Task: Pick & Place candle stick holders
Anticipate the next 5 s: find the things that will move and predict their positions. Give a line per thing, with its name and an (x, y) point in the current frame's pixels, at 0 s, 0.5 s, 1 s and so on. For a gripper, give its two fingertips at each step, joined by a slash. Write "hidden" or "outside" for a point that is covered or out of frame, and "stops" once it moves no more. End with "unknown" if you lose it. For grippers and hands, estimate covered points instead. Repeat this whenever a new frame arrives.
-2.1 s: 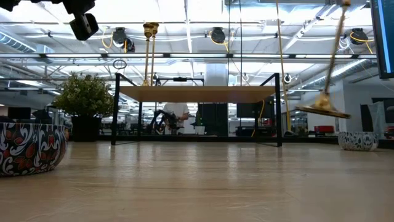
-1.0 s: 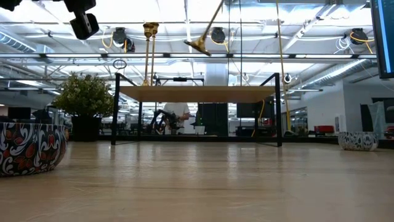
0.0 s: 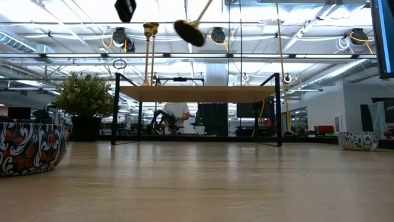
gold candlestick holder: (203, 9) (227, 13) (225, 26) (224, 42) (215, 42) (222, 49) (218, 49) (221, 49) (225, 50) (227, 50) (228, 48)
robot's left gripper: outside outside outside outside outside outside outside outside outside outside (239, 1)/outside
robot's right gripper: outside outside outside outside (235, 4)/(235, 4) (241, 4)/(241, 4) (237, 3)/(237, 3) (239, 3)/(239, 3) (240, 2)/(240, 2) outside outside

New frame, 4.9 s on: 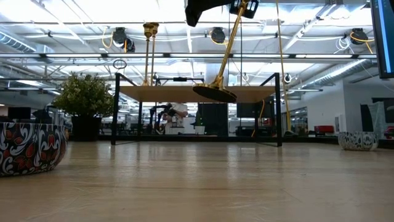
gold candlestick holder: (228, 49) (230, 41) (240, 43) (225, 39) (210, 34) (206, 35) (206, 37) (217, 33) (221, 34) (216, 41) (219, 26)
robot's left gripper: outside (239, 6)/outside outside outside outside outside outside outside outside outside outside
robot's right gripper: outside outside outside outside outside outside outside outside outside (226, 1)/(225, 12) (246, 4)/(244, 13)

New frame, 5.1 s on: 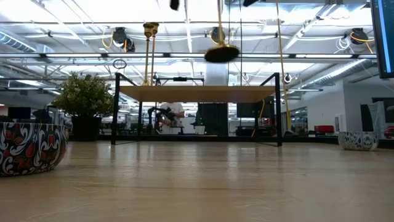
gold candlestick holder: (220, 22) (199, 27) (190, 38) (188, 47) (184, 53) (183, 55) stops
robot's left gripper: outside outside (192, 8)/(199, 5) (190, 21)/(196, 19) (191, 29)/(198, 28) (190, 35)/(197, 34) (192, 35)/(199, 34) (194, 35)/(200, 34) (191, 35)/(198, 34) (189, 36)/(201, 34) (185, 24)/(197, 24)
robot's right gripper: (247, 1)/(245, 9) outside (246, 1)/(243, 7) (245, 12)/(242, 17) stops

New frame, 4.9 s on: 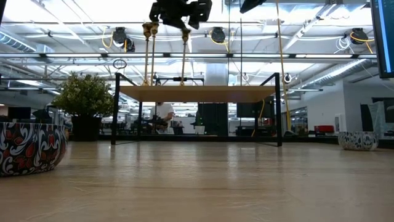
robot's left gripper: (186, 26)/(198, 26) (182, 12)/(195, 13) outside outside outside outside (124, 1)/(124, 1) (123, 2)/(124, 2) stops
robot's right gripper: (243, 11)/(241, 16) (243, 10)/(241, 16) (238, 14)/(236, 19) (206, 26)/(206, 27) (198, 25)/(200, 26) (186, 35)/(192, 37) (189, 66)/(194, 68) (192, 86)/(192, 87) (198, 95)/(198, 95) (193, 95)/(193, 95) (188, 91)/(188, 91)

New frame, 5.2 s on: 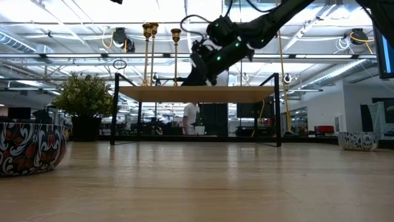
gold candlestick holder: (175, 58) (173, 58) (172, 58) (175, 58) (175, 58) (175, 58) (175, 58) (172, 57) (172, 57) (171, 57) (167, 57)

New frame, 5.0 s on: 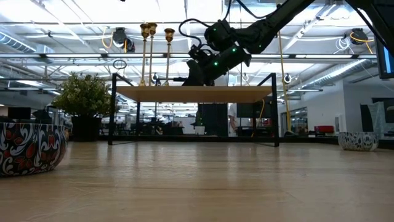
white patterned bowl: (358, 141) (358, 141) (358, 141) (358, 141) (358, 141) (358, 141) (359, 141) (362, 141) (366, 141) (369, 141) (370, 141)
robot's left gripper: (126, 2)/(127, 1) (126, 1)/(127, 1) outside (135, 3)/(136, 2) (142, 6)/(143, 6) stops
robot's right gripper: (180, 95)/(180, 95) (183, 91)/(183, 91) (208, 57)/(208, 57) (293, 52)/(293, 52) (333, 49)/(335, 52) (358, 88)/(370, 92) (343, 111)/(365, 116) (343, 121)/(371, 122) (338, 126)/(366, 125) (360, 155)/(393, 152) (359, 153)/(388, 151)

